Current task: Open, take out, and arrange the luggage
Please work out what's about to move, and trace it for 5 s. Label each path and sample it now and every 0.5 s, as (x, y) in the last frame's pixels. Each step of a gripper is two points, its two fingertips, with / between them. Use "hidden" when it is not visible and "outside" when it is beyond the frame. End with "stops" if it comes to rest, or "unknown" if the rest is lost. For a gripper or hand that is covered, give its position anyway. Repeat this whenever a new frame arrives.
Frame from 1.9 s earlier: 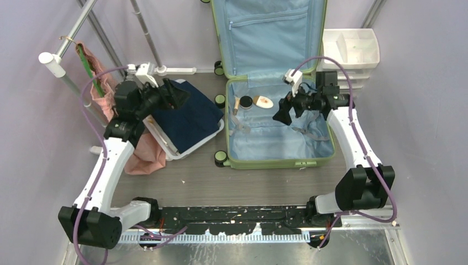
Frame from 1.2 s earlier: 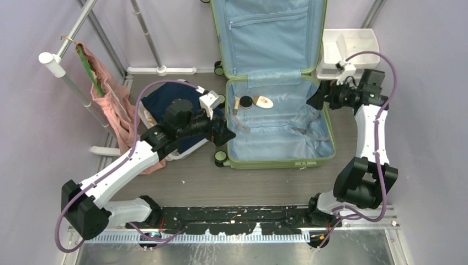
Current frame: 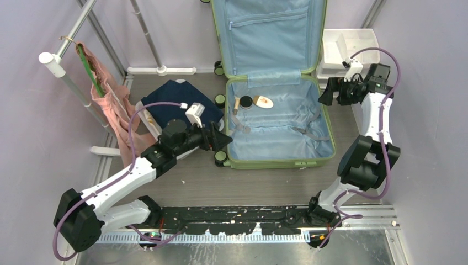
robot's left gripper: (219, 135)/(231, 138) (227, 130)/(237, 125) (227, 126)/(239, 124) (245, 103)/(257, 100) (259, 81)/(271, 83) (264, 84)/(278, 87) (266, 88)/(279, 89) (272, 89)/(283, 88) (273, 87)/(283, 86) (274, 87)/(284, 86) (273, 91)/(282, 90)
robot's right gripper: (319, 100)/(336, 99) (324, 103)/(340, 100) (295, 110)/(307, 103) (277, 69)/(285, 74) (270, 65)/(274, 72) (271, 66)/(269, 71) (284, 58)/(278, 65) (296, 59)/(289, 66) (299, 60)/(293, 66) (299, 61)/(293, 67) (295, 67)/(290, 74)

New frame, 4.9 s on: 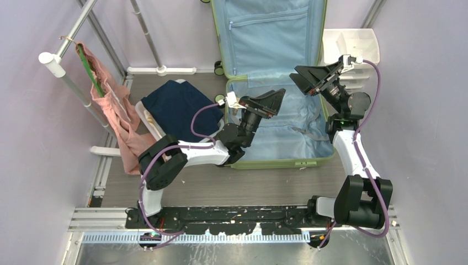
robot's left gripper: (274, 90)/(283, 89) (243, 94)/(260, 95) (200, 124)/(223, 130) (202, 129)/(223, 135) (217, 132)/(234, 137) (217, 128)/(232, 130) (212, 114)/(229, 115) (203, 107)/(220, 106) (201, 107)/(219, 107) (205, 104)/(223, 104) (206, 95)/(223, 93)
robot's right gripper: (296, 67)/(291, 74) (289, 74)/(300, 78) (315, 80)/(330, 87) (324, 83)/(337, 92) (316, 92)/(326, 100) (321, 89)/(332, 96) (324, 86)/(337, 92) (329, 83)/(340, 94) (335, 81)/(340, 88) (335, 68)/(342, 83) (330, 69)/(340, 83)

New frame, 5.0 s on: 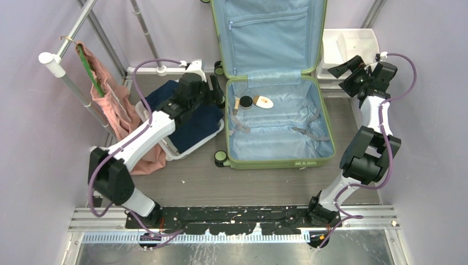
robot's left gripper: (206, 94)/(223, 93) (218, 100)/(232, 99) (225, 101)/(226, 100) (220, 102)/(221, 102) (211, 101)/(220, 97) (209, 92)/(218, 86) (213, 92)/(222, 85) (214, 89)/(223, 83) (217, 90)/(226, 82) (224, 90)/(234, 83) (224, 89)/(233, 82)
robot's right gripper: (329, 70)/(339, 83) (325, 75)/(335, 87) (328, 72)/(337, 85) (333, 69)/(341, 83) (339, 67)/(345, 83) (340, 59)/(344, 76) (340, 57)/(342, 74) (341, 54)/(341, 71) (340, 52)/(339, 69) stops

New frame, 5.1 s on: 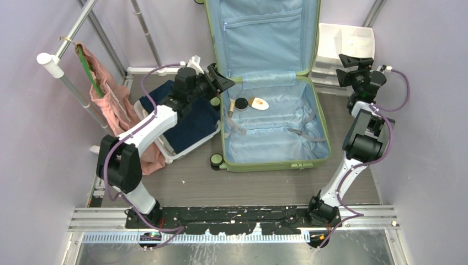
white drawer organizer: (343, 57) (343, 57) (343, 57) (343, 57) (342, 56) (342, 56) (342, 58) (344, 64) (346, 69) stops
clear plastic drawer: (342, 61) (342, 61) (342, 61) (342, 61) (341, 61) (341, 61) (342, 63) (345, 69) (347, 75) (347, 79) (347, 79)
robot's left gripper: (224, 90)/(233, 83) (223, 90)/(233, 83) (224, 90)/(234, 84) (224, 89)/(234, 82) (223, 90)/(234, 83) (223, 90)/(234, 83) (222, 88)/(233, 82) (222, 89)/(233, 83) (221, 88)/(232, 82) (220, 92)/(231, 87) (209, 97)/(222, 92)
robot's right gripper: (341, 56)/(338, 70) (342, 56)/(339, 72) (342, 55)/(340, 71) (340, 58)/(337, 74) (335, 54)/(332, 70) (336, 52)/(333, 67) (336, 56)/(334, 69) (341, 62)/(338, 74) (345, 73)/(342, 86) (348, 87)/(347, 100) (349, 86)/(358, 104)

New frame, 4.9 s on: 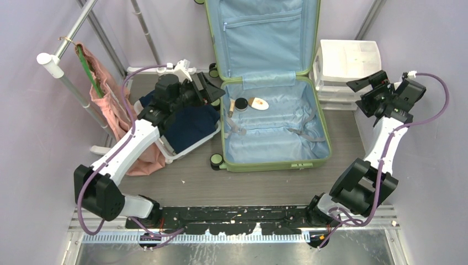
clear plastic drawer: (347, 79) (347, 79) (347, 79) (347, 79) (348, 82) (350, 93) stops
robot's left gripper: (211, 96)/(224, 91) (207, 101)/(220, 96) (208, 102)/(221, 97) (209, 102)/(221, 96) (209, 103)/(221, 96) (210, 103)/(222, 97) (207, 100)/(221, 94) (210, 102)/(222, 96) stops
robot's right gripper: (349, 84)/(357, 102) (349, 90)/(356, 111) (346, 88)/(352, 108) (348, 85)/(353, 105) (347, 95)/(352, 112) (351, 99)/(358, 119) (344, 101)/(361, 113) (287, 110)/(298, 97) (259, 114)/(267, 99) (254, 111)/(265, 99) (253, 109)/(262, 99)

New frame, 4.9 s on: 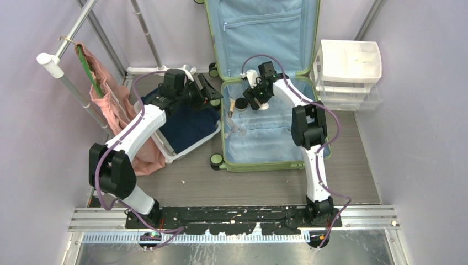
white bottle with tan cap: (259, 103) (257, 104) (257, 105) (255, 105) (254, 100) (283, 91) (335, 85) (340, 88) (338, 95) stops
robot's right gripper: (252, 109)/(262, 99) (252, 111)/(260, 102) (249, 112)/(259, 101) (249, 111)/(258, 103) (248, 106)/(256, 97) (278, 99)/(286, 90) (334, 92)/(347, 81) (338, 94)/(347, 82) (337, 98)/(349, 83) (328, 93)/(346, 82) (332, 109)/(341, 109)

